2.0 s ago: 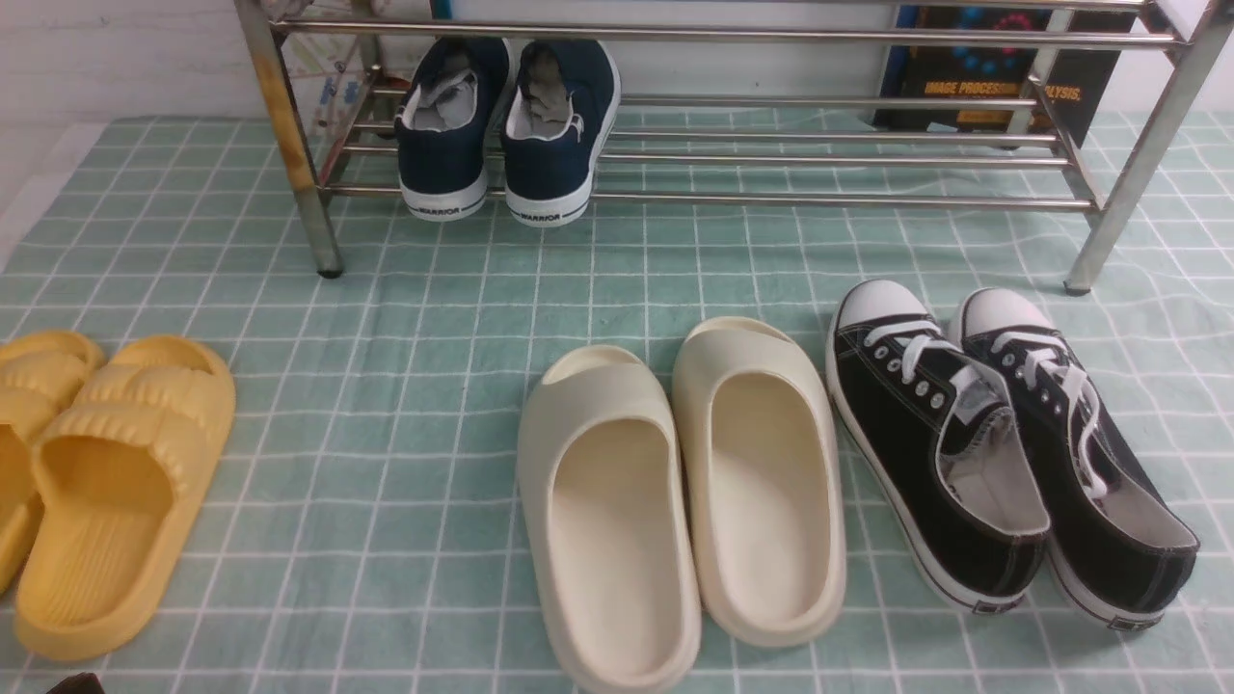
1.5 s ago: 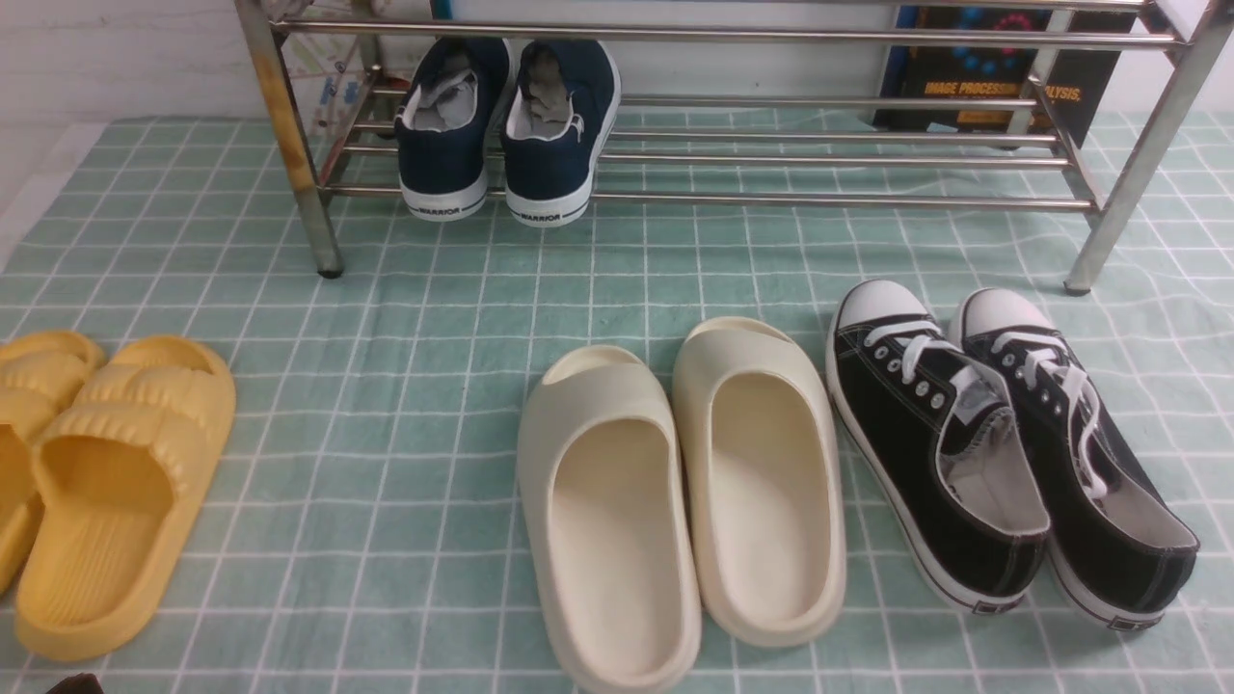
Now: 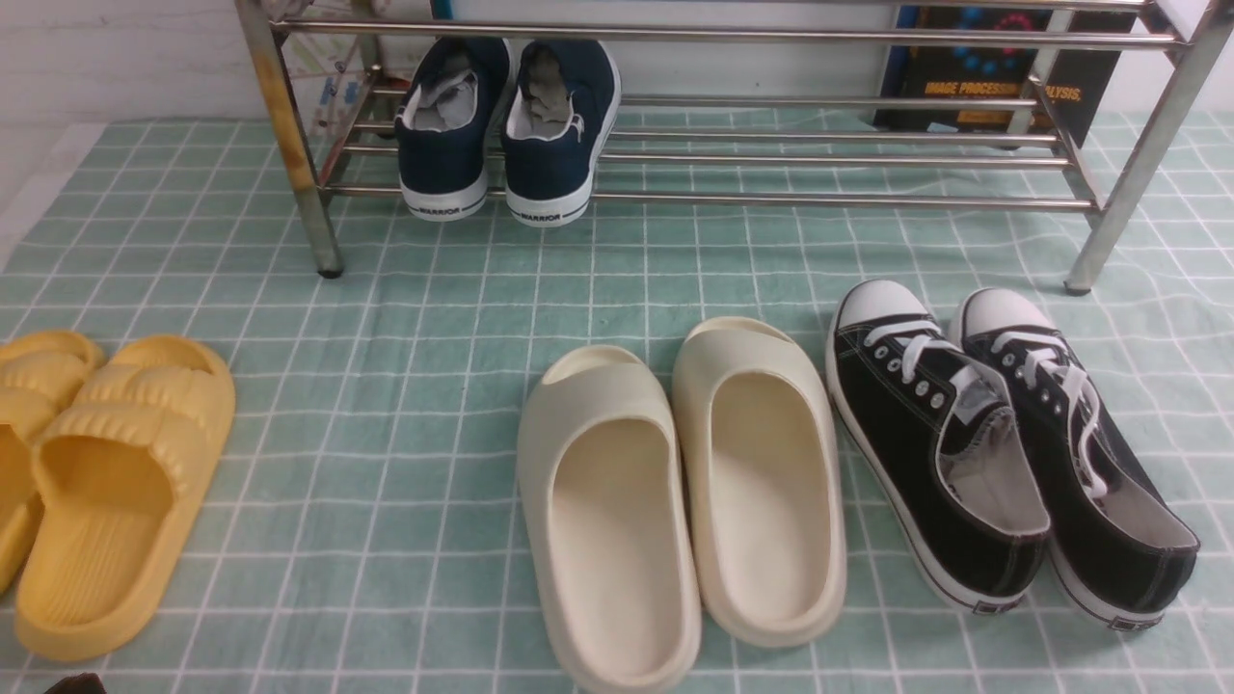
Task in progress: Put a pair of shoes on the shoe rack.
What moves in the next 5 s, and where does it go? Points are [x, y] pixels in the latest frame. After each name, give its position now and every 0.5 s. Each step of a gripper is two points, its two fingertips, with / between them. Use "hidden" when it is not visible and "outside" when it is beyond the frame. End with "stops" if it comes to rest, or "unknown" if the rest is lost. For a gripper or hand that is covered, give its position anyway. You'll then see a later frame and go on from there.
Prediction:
black canvas sneaker: [937, 443] [937, 443] [937, 443] [935, 443] [960, 337] [904, 243] [851, 184] [820, 146] [830, 149] [823, 143] [814, 145]
robot's right gripper: outside [1123, 497]/[1154, 473] [940, 555]/[1010, 516] [951, 556]/[956, 554] [937, 407]/[941, 406] [896, 310]/[899, 308] [836, 231]/[839, 229] [797, 198]/[800, 196] [826, 205]/[829, 203] [821, 199]/[824, 197] [810, 211]/[813, 208]

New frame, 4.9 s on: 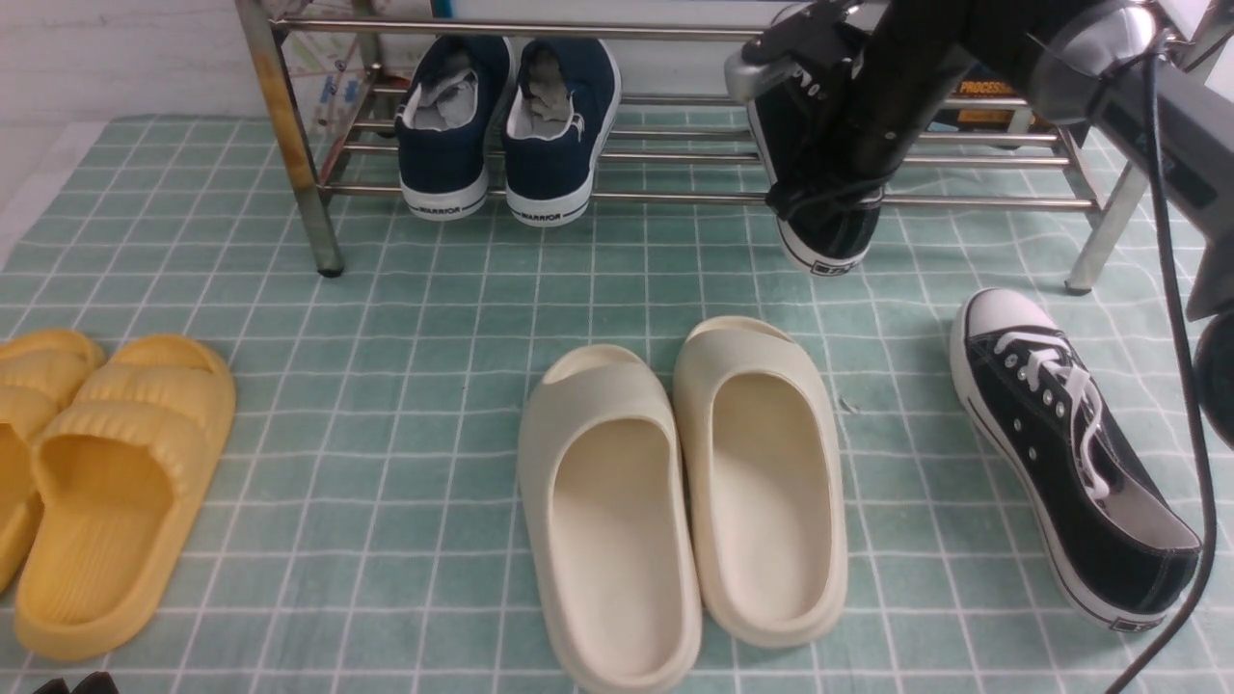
robot's right gripper: [812, 212]/[814, 210] [798, 200]/[821, 186] [822, 162]/[861, 140] [909, 151]/[909, 151] [859, 260]/[859, 260] [826, 234]/[826, 234] [814, 237]/[815, 236] [803, 237]/[839, 226] [883, 172]/[948, 151] [1115, 425]/[1200, 394] [1061, 552]/[1137, 527]

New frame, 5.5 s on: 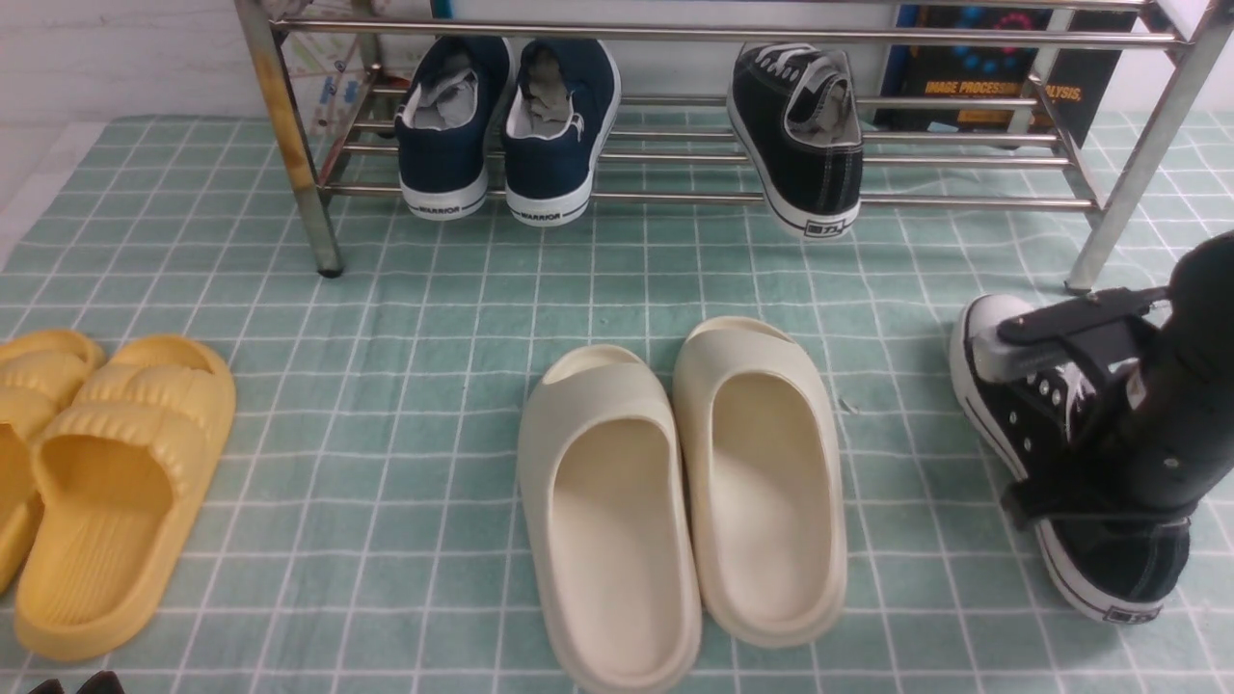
black canvas sneaker: [1068, 459] [1027, 315] [985, 172] [929, 156] [908, 155] [898, 151] [914, 139] stops
robot's right gripper: [1075, 538]/[1079, 537] [1057, 332]/[1061, 331] [986, 230]/[990, 229] [922, 199]/[925, 198] [905, 189]/[908, 188] [862, 186]/[865, 185] [897, 171]/[900, 170] [894, 145]/[950, 121] [957, 290]/[961, 287] [915, 241]/[916, 241] [901, 221]/[924, 213]

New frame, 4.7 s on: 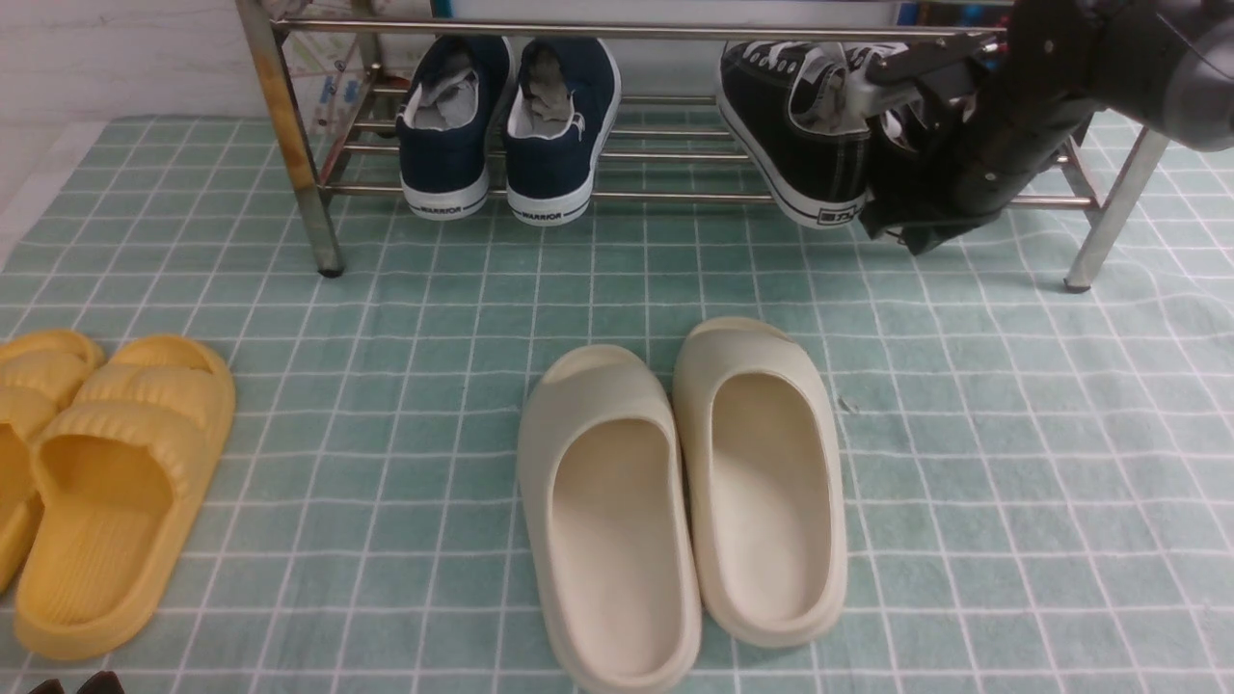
robot's right gripper: [913, 240]/[913, 240] [903, 195]/[956, 176] [966, 144]/[1004, 133] outside outside outside outside outside outside stops

